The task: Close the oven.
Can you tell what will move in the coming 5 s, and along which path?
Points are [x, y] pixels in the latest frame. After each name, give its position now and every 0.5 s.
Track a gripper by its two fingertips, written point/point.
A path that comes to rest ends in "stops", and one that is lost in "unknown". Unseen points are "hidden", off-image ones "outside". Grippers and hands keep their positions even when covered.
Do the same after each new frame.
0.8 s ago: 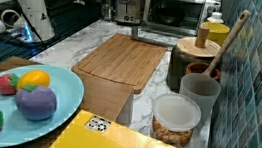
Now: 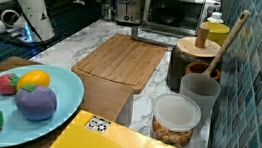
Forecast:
toaster oven glass door: [165, 35] [165, 35] [165, 35] [165, 35] [165, 35] [165, 35] [165, 35] [165, 35] [165, 35] [165, 33] [168, 25]
robot gripper: outside outside outside outside [138, 33]/[147, 27] [140, 36]/[149, 32] [144, 38]/[151, 34] [148, 40]/[153, 37] [149, 40]/[154, 37] [149, 40]/[154, 37] outside

